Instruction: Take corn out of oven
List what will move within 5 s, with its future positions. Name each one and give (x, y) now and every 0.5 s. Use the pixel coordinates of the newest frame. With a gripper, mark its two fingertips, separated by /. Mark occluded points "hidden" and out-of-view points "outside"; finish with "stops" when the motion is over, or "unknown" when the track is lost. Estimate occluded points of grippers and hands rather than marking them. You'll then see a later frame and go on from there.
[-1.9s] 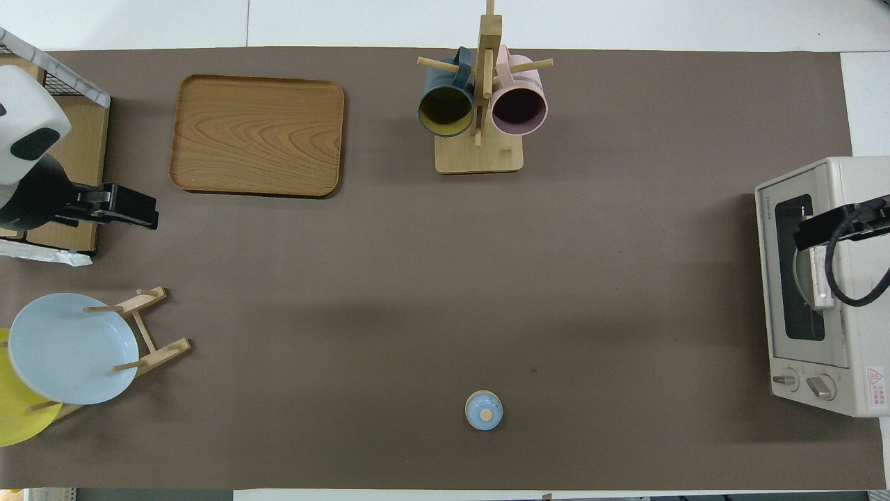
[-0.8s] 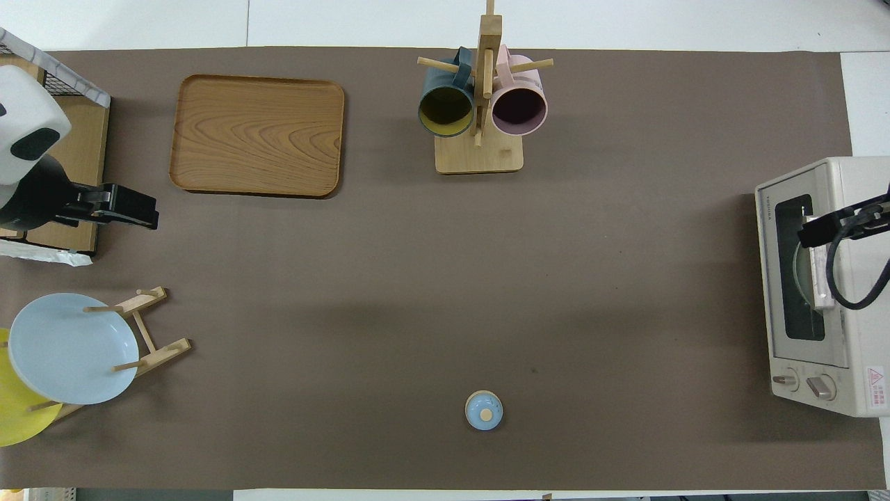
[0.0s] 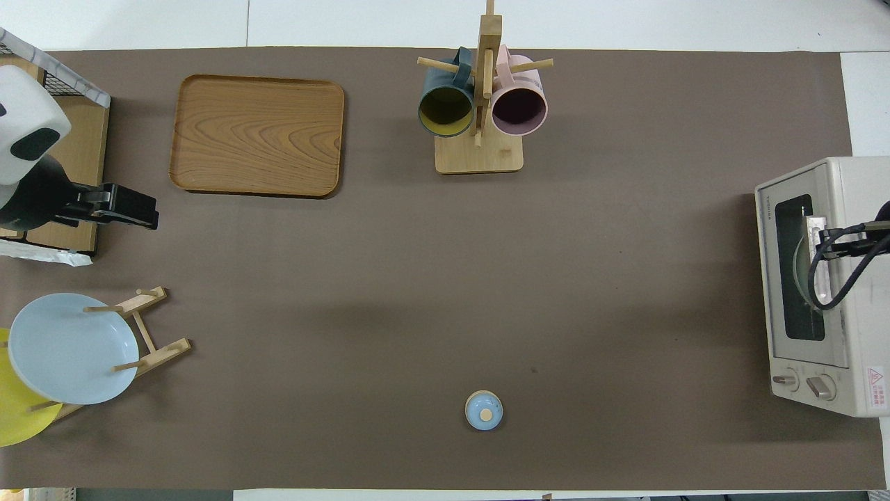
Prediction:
toaster oven door: (797, 264) (797, 264) (797, 264) (792, 265) (773, 267) (745, 269) (726, 271) stops
pale green plate: (844, 270) (844, 270) (844, 270) (844, 270) (839, 270) hidden hidden hidden hidden hidden (799, 266)
yellow corn cob: hidden hidden hidden hidden (829, 262) hidden hidden hidden hidden hidden (783, 264)
robot's right gripper: (821, 251)/(821, 251) (826, 264)/(825, 264) (823, 271)/(822, 271) (820, 271)/(819, 271) (761, 270)/(761, 270) (710, 264)/(709, 264) (674, 262)/(674, 262) (664, 265)/(664, 265) (645, 265)/(645, 265) (657, 261)/(650, 261) (752, 267)/(717, 268)

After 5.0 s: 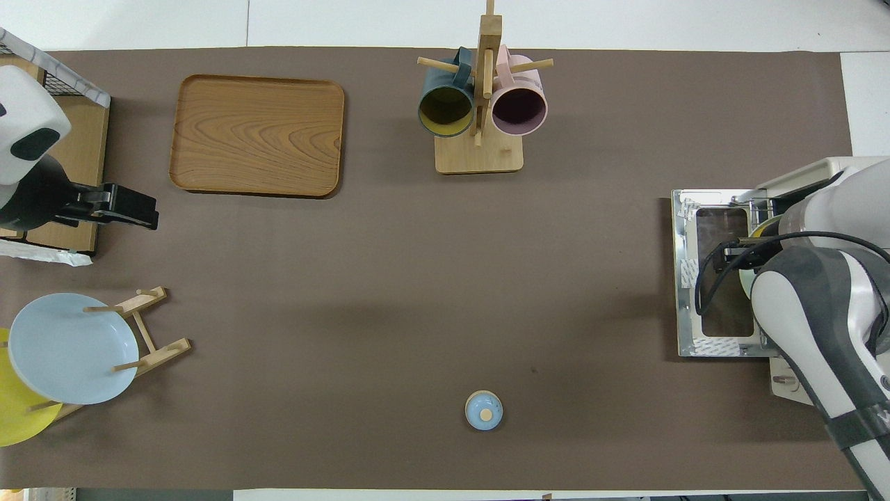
pale green plate: (800, 266) (794, 266) (796, 266) (793, 267) (791, 267) (760, 249) (626, 253) (510, 285) (480, 292) (469, 295) (469, 296)
yellow corn cob: (783, 264) (779, 264) (781, 265) (779, 266) (777, 266) (750, 248) hidden (520, 287) (496, 291) (479, 294) (473, 295)
robot's left gripper: (148, 218)/(73, 216) (148, 218)/(73, 216) (148, 218)/(73, 216) (148, 218)/(73, 216) (148, 218)/(73, 216) (148, 218)/(73, 216) (148, 218)/(73, 216) (148, 218)/(73, 216) (148, 218)/(73, 216) (149, 218)/(74, 217) (169, 235)/(97, 231)
robot's right gripper: (753, 267)/(717, 267) (742, 272)/(711, 276) (747, 271)/(717, 276) (759, 270)/(728, 275) (746, 277)/(721, 282) (713, 269)/(711, 270) (570, 271)/(569, 271) (457, 293)/(456, 293) (434, 295)/(432, 295) (432, 282)/(415, 279) (533, 244)/(528, 244)

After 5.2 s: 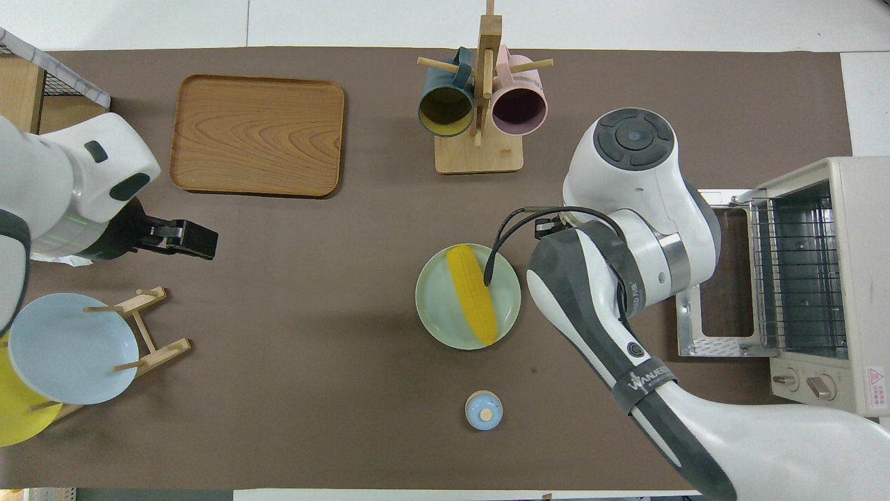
toaster oven door: (720, 273) (720, 273) (720, 273) (724, 272) (732, 270) (787, 265) (797, 264) stops
yellow corn cob: (473, 295) (473, 295) (474, 295) (477, 295) (479, 295) (477, 296) (467, 285) (358, 215) (254, 166) (255, 140) (253, 136)
robot's left gripper: (206, 248)/(135, 242) (315, 275)/(248, 268) (441, 292)/(383, 298) (490, 283)/(439, 295) (493, 274)/(445, 284) (486, 275)/(450, 282) (474, 266)/(446, 272) (373, 193)/(342, 201) (265, 147)/(235, 153) (264, 119)/(237, 124) (264, 120)/(238, 124)
robot's right gripper: (572, 249)/(571, 249) (629, 262)/(628, 262) (646, 266)/(646, 266) (662, 267)/(661, 267) (679, 266)/(678, 267) (783, 259)/(782, 259) (833, 276)/(832, 276) (834, 265)/(791, 270) (845, 251)/(774, 260) (825, 234)/(753, 248) (829, 224)/(756, 237)

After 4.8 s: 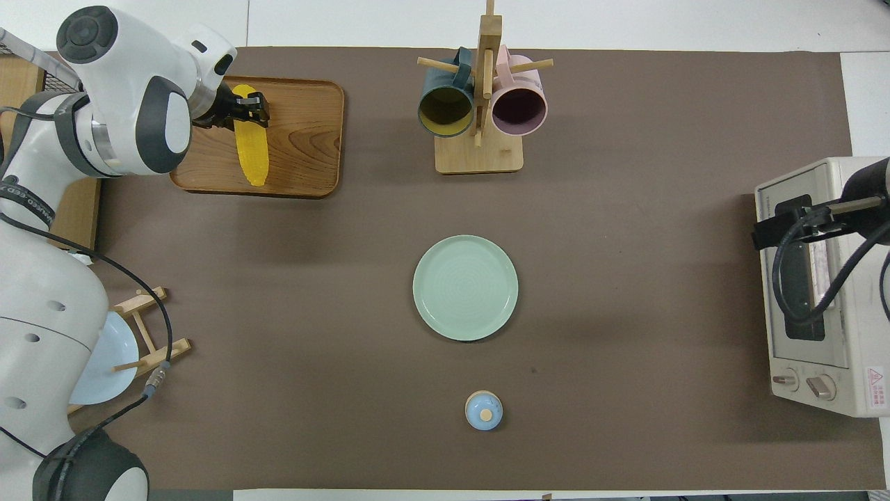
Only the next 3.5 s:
robot's left gripper: (261, 119)/(234, 123) (267, 121)/(240, 124) (270, 114)/(224, 120) (218, 102)/(165, 110) (135, 133)/(66, 144) (108, 210)/(33, 221) (118, 223)/(45, 232) (125, 222)/(51, 229)
robot's right gripper: (829, 226)/(756, 240) (838, 225)/(765, 237) (849, 226)/(775, 236) stops

